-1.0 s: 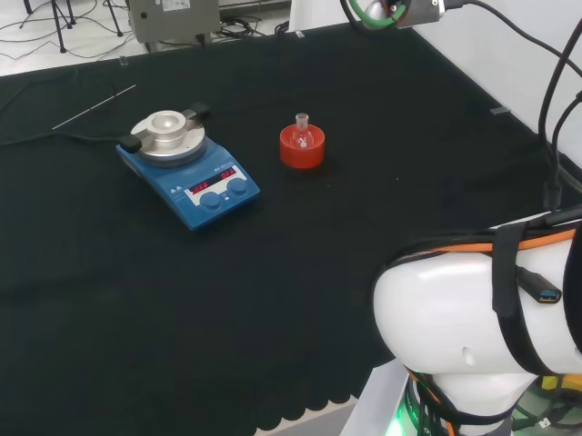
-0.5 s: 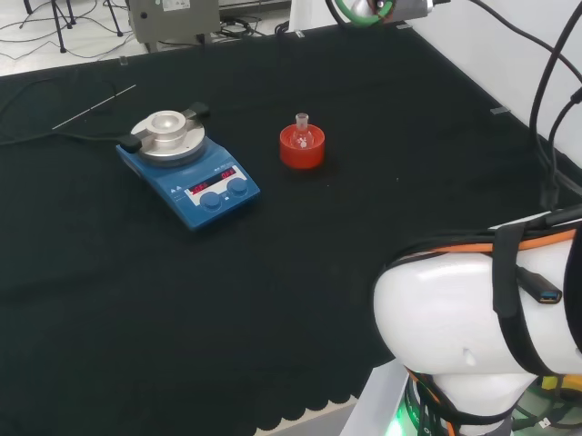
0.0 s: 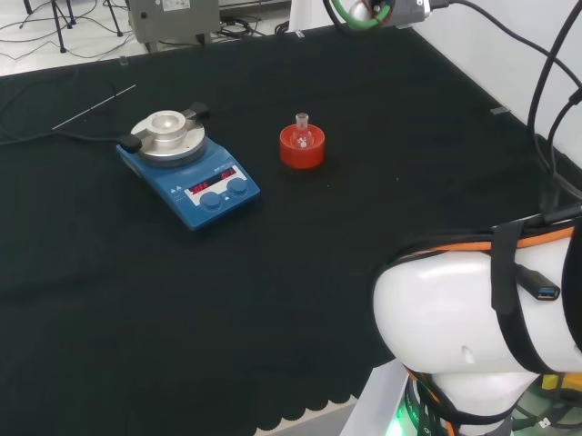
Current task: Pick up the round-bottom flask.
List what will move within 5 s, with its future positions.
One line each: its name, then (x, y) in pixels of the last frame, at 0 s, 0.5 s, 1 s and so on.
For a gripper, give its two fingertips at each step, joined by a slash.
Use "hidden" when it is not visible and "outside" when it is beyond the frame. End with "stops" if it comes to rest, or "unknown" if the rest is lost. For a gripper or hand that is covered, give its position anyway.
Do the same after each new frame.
robot gripper with white fingers: outside (287, 7)/(306, 0) (288, 37)/(307, 9) (292, 77)/(310, 37) (302, 82)/(321, 45) (300, 100)/(318, 69) (296, 108)/(315, 80) (296, 115)/(313, 88) (297, 123)/(312, 97) (297, 128)/(310, 103) (297, 129)/(309, 105)

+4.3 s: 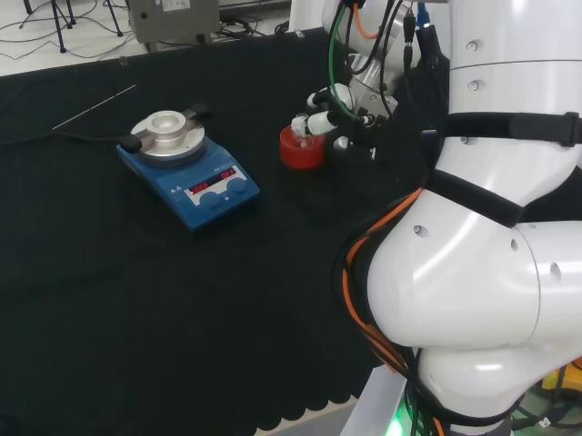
robot gripper with white fingers: (297, 128)/(311, 102) (297, 129)/(310, 104) (297, 130)/(308, 106) (297, 131)/(306, 110) (295, 131)/(301, 118) (290, 132)/(298, 118) (296, 130)/(301, 119) (300, 129)/(304, 118) (300, 130)/(304, 119) (294, 130)/(299, 119) (292, 128)/(296, 117)

